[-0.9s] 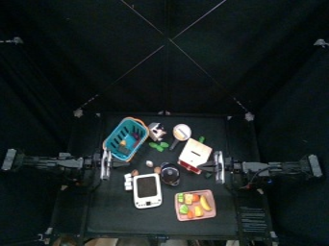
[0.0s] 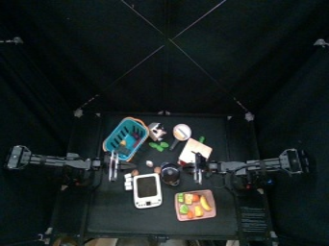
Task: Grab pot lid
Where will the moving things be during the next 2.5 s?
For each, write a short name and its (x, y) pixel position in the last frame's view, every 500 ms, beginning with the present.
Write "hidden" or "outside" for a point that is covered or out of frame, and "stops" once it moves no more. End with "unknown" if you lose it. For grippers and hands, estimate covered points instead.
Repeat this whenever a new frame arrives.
robot's right gripper: (183, 169) (175, 171) (173, 173) (171, 170) stops

